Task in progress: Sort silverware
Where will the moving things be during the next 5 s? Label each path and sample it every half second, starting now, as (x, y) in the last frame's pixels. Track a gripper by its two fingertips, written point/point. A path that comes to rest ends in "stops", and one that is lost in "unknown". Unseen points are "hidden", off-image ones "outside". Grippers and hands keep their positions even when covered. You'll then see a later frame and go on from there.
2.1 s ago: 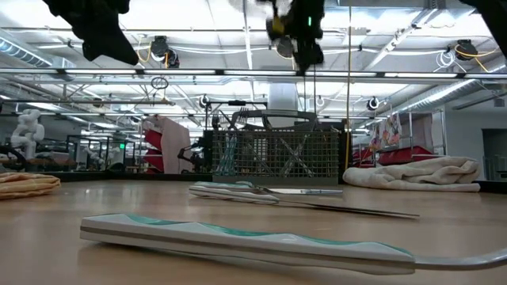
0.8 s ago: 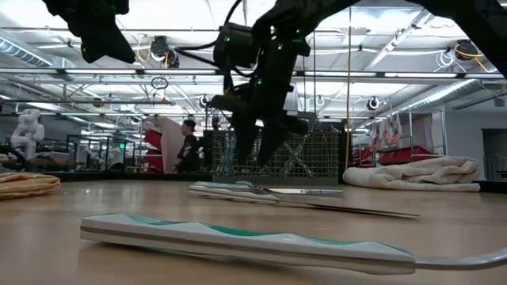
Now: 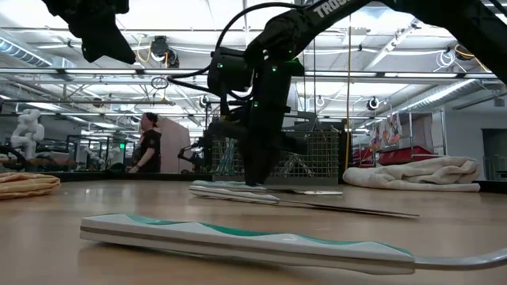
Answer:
fork with teal and white handle: (260, 188) (304, 104) (314, 69) (303, 77) (288, 92) (276, 123) (258, 143) stops
robot's left gripper: (134, 63)/(134, 59) (134, 64)/(134, 60) (133, 67)/(134, 64) (134, 68)/(135, 65) (129, 73)/(130, 70) (128, 74)/(128, 72) (128, 74)/(128, 72) (131, 71)/(132, 69) (138, 64)/(139, 61) stops
robot's right gripper: (253, 197)/(254, 197) (277, 97)/(277, 97) (323, 68)/(323, 68) (298, 79)/(298, 79) (282, 102)/(282, 102) (284, 114)/(278, 111) (286, 102)/(278, 94) (299, 40)/(300, 29) (288, 31)/(292, 42) (300, 163)/(300, 161) (256, 195)/(263, 191)

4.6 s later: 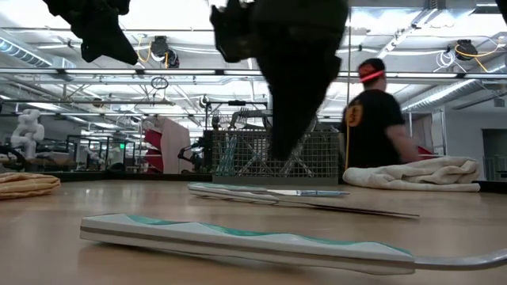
knife with teal and white handle: (301, 203) (301, 203) (294, 197) (325, 130) (337, 88) (325, 80) (305, 82) (295, 97) (282, 133) (273, 142) (273, 142)
robot's right gripper: (275, 159)/(278, 159) (261, 213)/(267, 207) (281, 233)/(281, 233) (306, 142)/(306, 142) (325, 82)/(325, 82) (331, 80)/(331, 80) (304, 77)/(304, 77) (294, 101)/(294, 101) (292, 110)/(289, 108) (294, 102)/(286, 93) (294, 50)/(296, 41)

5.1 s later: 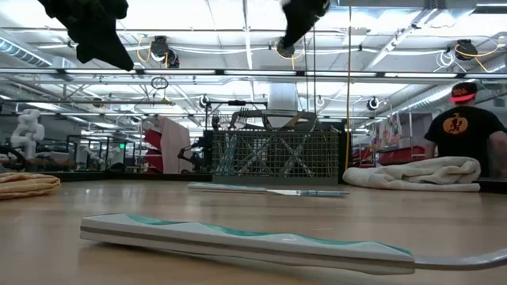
knife with teal and white handle: (269, 190) (269, 190) (269, 190) (267, 190) (266, 191) (281, 148) (296, 104) (305, 73) (288, 104) (272, 137) (268, 141)
robot's right gripper: (286, 51)/(290, 46) (278, 119)/(277, 119) (249, 176)/(250, 173) (254, 212)/(255, 206) (256, 211)/(256, 211) (268, 146)/(268, 146) (309, 81)/(309, 81) (300, 74)/(300, 74) (288, 100)/(288, 100) (283, 116)/(282, 116) (282, 109)/(274, 102)

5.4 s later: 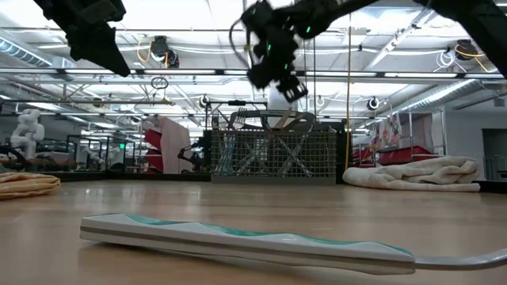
spoon with teal and white handle: (305, 249) (305, 249) (305, 249) (305, 249) (305, 249) (306, 247) (314, 221) (314, 116) (322, 79) (327, 84) (323, 91)
robot's left gripper: (128, 75)/(129, 74) (133, 71)/(134, 69) (135, 68)/(136, 65) (134, 67)/(135, 64) (133, 67)/(134, 64) (134, 68)/(135, 64) (133, 68)/(134, 65) stops
robot's right gripper: (283, 92)/(277, 83) (282, 34)/(286, 27) outside (494, 114)/(410, 148) (481, 199)/(404, 200) outside/(459, 282) (425, 235)/(425, 235) (315, 86)/(315, 86) (340, 80)/(340, 80) (342, 78)/(342, 78) (334, 89)/(334, 89)

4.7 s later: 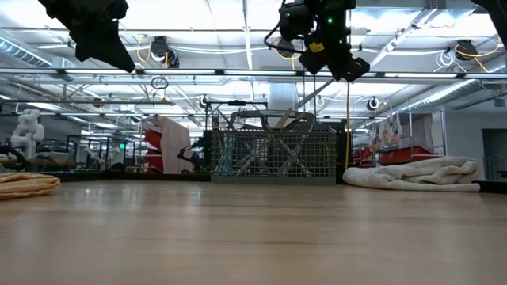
spoon with teal and white handle: (326, 85) (322, 95) (318, 105) (326, 136) (339, 174) (341, 178) (343, 183) (344, 185) (346, 185) (339, 168) (305, 87)
robot's right gripper: (337, 79)/(337, 79) (332, 99)/(332, 99) (324, 109)/(322, 108) (332, 107)/(320, 100) (344, 102)/(343, 98) (342, 112)/(356, 115) (333, 161)/(351, 164) (327, 172)/(346, 176) (340, 198)/(346, 198) (343, 182)/(343, 182) (293, 77)/(293, 77)

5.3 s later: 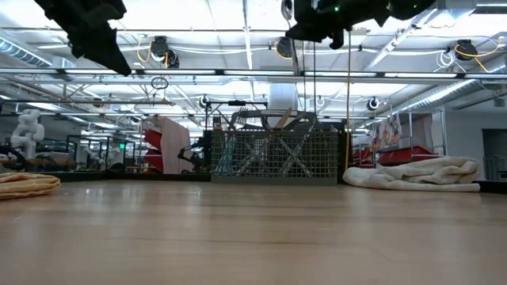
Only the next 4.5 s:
spoon with teal and white handle: (292, 39) (303, 76) (304, 110) (300, 131) (297, 136) stops
robot's left gripper: (129, 74)/(131, 73) (128, 90)/(130, 90) (129, 98)/(131, 97) (129, 98)/(131, 97) (129, 98)/(131, 97) (140, 88)/(142, 87) stops
robot's right gripper: (288, 36)/(288, 36) (310, 65)/(310, 65) (304, 99)/(304, 99) (300, 106)/(304, 110) (302, 76)/(310, 85) (319, 46)/(327, 55) (305, 65)/(314, 71) (287, 87)/(302, 92) (285, 101)/(299, 106) (291, 91)/(295, 93)

